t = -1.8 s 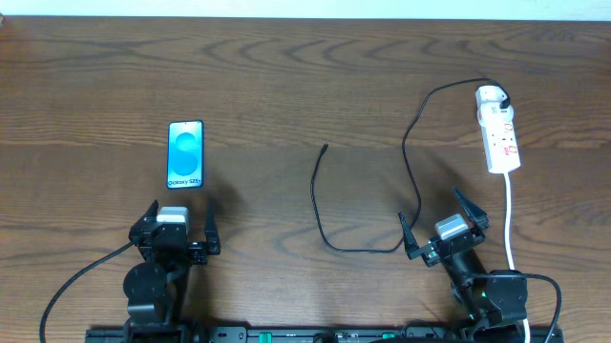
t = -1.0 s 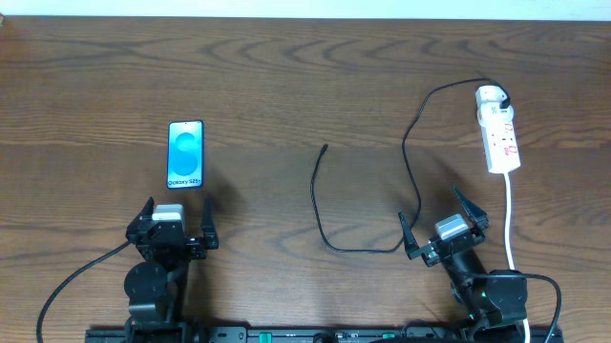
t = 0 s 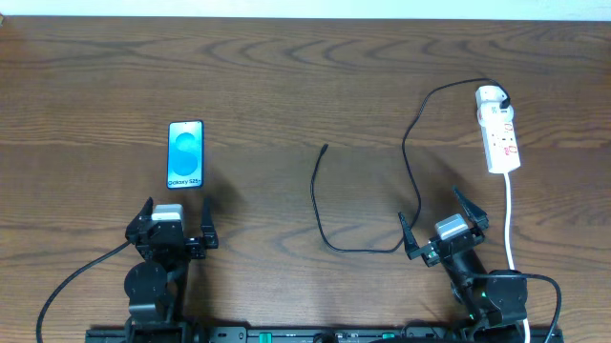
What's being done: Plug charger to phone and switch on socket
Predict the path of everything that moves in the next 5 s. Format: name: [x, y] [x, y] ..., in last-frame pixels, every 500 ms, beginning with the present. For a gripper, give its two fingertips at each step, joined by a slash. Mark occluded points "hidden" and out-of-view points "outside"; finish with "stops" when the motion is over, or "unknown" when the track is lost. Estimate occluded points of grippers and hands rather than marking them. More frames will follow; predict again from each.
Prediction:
robot's left gripper: [153, 200]/[204, 200] [150, 196]/[202, 195] [150, 196]/[202, 194] [148, 194]/[201, 192] [148, 187]/[200, 186] [154, 161]/[206, 164] [154, 144]/[206, 145] [161, 141]/[210, 142] [169, 136]/[215, 136] [148, 125]/[196, 119] [158, 146]/[202, 141]

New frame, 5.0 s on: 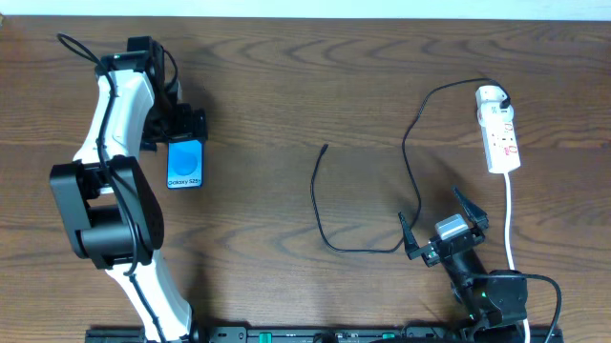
robot's left gripper: [158, 146]/[202, 141] [163, 149]/[205, 144] [166, 157]/[208, 153] [168, 161]/[209, 157] [168, 157]/[208, 154] [172, 157]/[207, 154] [178, 157]/[209, 154] [178, 157]/[209, 153] [179, 156]/[209, 151] [179, 156]/[209, 151] [180, 161]/[210, 156]

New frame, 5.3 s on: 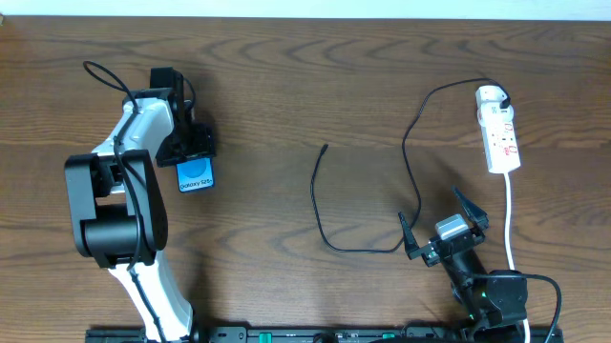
blue-screen smartphone: [192, 157] [195, 166] [196, 168] [201, 170] [204, 171] [205, 170] [208, 163] [225, 153] [245, 142] [271, 134] [280, 131]
robot's left gripper: [180, 162]/[210, 156] [182, 169]/[212, 164] [183, 172]/[213, 166] [191, 174]/[220, 165] [194, 175]/[222, 165] [195, 177]/[223, 165] [195, 168]/[222, 153] [219, 166]/[239, 143] [244, 160]/[257, 130] [273, 149]/[281, 117] [278, 148]/[283, 114]

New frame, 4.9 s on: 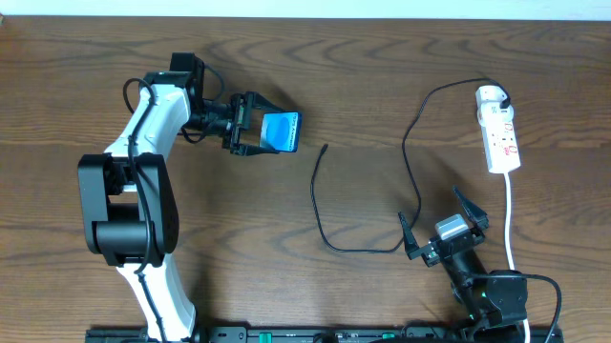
blue-screen smartphone: [280, 131] [283, 129] [284, 123] [297, 130] [300, 131] [299, 132] [296, 133] [285, 135] [282, 136] [279, 136] [276, 136]
robot's left gripper: [277, 148]/[283, 114] [280, 147]/[283, 113] [282, 142]/[285, 107] [294, 147]/[299, 112] [296, 149]/[302, 114] [294, 149]/[301, 115] [292, 149]/[299, 116] [285, 151]/[292, 118] [280, 151]/[288, 119] [275, 151]/[283, 120] [274, 151]/[283, 120]

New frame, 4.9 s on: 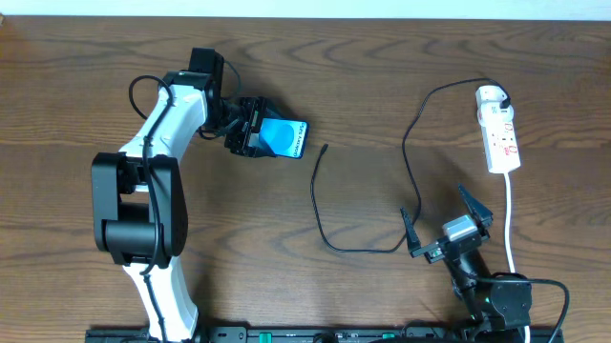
blue-screen smartphone: [276, 136] [276, 136] [276, 136] [276, 136] [276, 136] [276, 136] [276, 136] [276, 136] [286, 132] [291, 132] [295, 132]
robot's left gripper: [274, 151]/[283, 120] [274, 151]/[283, 120] [274, 151]/[283, 120] [274, 151]/[283, 120] [274, 151]/[283, 120] [274, 151]/[283, 120] [274, 151]/[283, 120] [274, 151]/[283, 120] [284, 146]/[293, 115] [292, 147]/[301, 116] [294, 147]/[302, 116]
robot's right gripper: [404, 210]/[455, 186] [405, 200]/[456, 177] [392, 167]/[438, 140] [381, 148]/[423, 123] [376, 128]/[418, 104] [356, 106]/[389, 105] [323, 114]/[352, 120] [317, 115]/[346, 122] [310, 123]/[340, 128] [306, 133]/[333, 138] [298, 132]/[319, 135]

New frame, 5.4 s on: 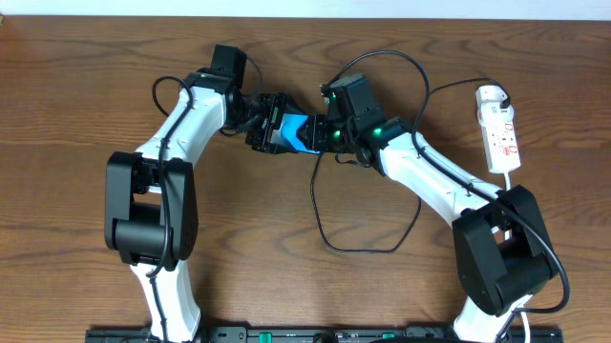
blue-screen smartphone: [298, 132] [299, 133] [307, 136] [326, 122] [346, 98] [343, 73] [333, 60] [323, 60] [321, 58] [318, 59] [315, 59]
robot's left gripper: [296, 147]/[304, 116] [297, 147]/[305, 115] [297, 147]/[305, 115] [300, 141]/[305, 118] [306, 107]/[312, 84] [315, 90]/[320, 69] [314, 75]/[317, 53] [312, 58]/[313, 37] [311, 53]/[311, 39] [311, 46]/[311, 44] [311, 46]/[311, 45]
robot's right gripper: [299, 134]/[312, 136] [301, 134]/[310, 135] [304, 134]/[305, 135] [314, 128]/[314, 128] [348, 96]/[348, 96] [345, 60]/[345, 60] [329, 61]/[329, 61] [322, 56]/[322, 56] [318, 57]/[318, 58] [317, 55]/[317, 56] [315, 49]/[316, 64]

